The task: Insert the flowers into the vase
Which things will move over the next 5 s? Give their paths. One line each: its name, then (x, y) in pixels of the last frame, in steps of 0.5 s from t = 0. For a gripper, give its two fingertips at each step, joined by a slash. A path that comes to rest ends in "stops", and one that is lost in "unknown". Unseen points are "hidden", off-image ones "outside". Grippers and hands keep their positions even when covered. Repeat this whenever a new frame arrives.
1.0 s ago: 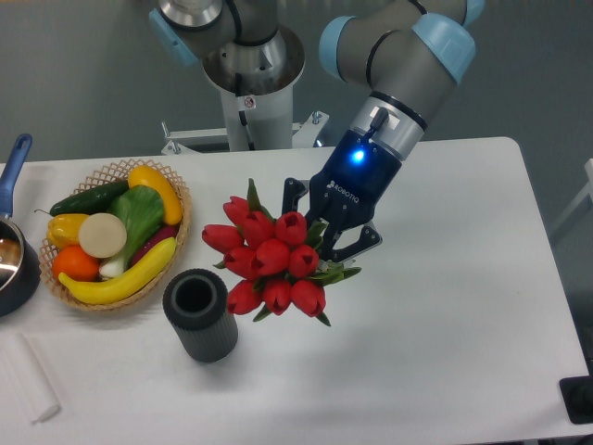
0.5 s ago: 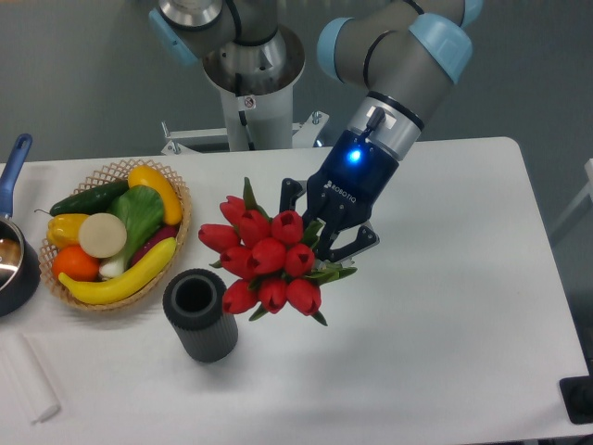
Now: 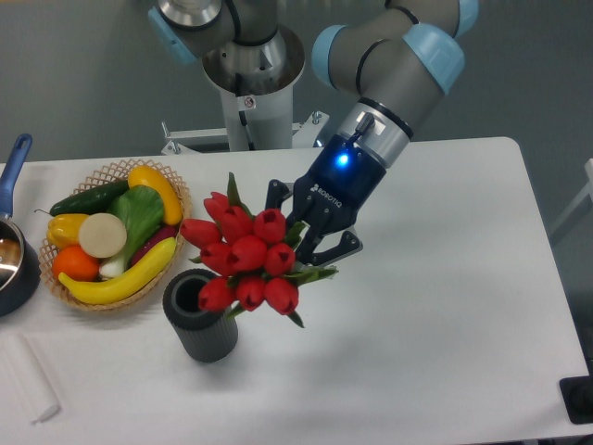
red tulip bouquet: (252, 255) (203, 240) (161, 222) (129, 212) (132, 233) (136, 242) (142, 250) (160, 264) (171, 272) (185, 282) (191, 286)
gripper: (281, 282)/(266, 270) (224, 278)/(211, 263) (161, 259)/(151, 242) (136, 258)/(127, 241) (143, 275)/(134, 257) (146, 278)/(138, 260) (151, 282)/(142, 265) (172, 297)/(164, 281) (178, 305)/(170, 290) (205, 321)/(177, 272) (224, 316)/(193, 268)

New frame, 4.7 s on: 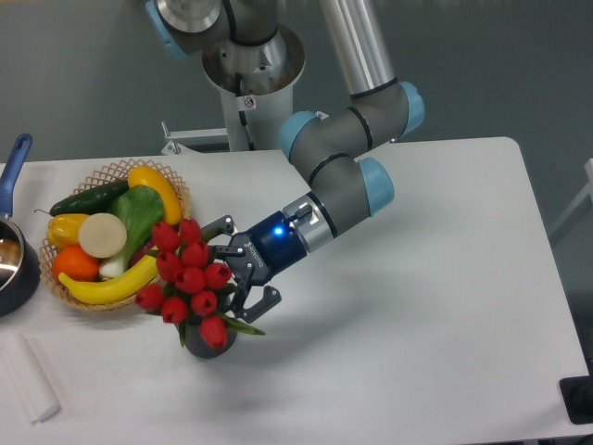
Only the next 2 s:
gripper: (209, 321)/(179, 270) (232, 312)/(200, 266) (339, 287)/(297, 255) (478, 157)/(419, 146) (524, 44)/(468, 31)

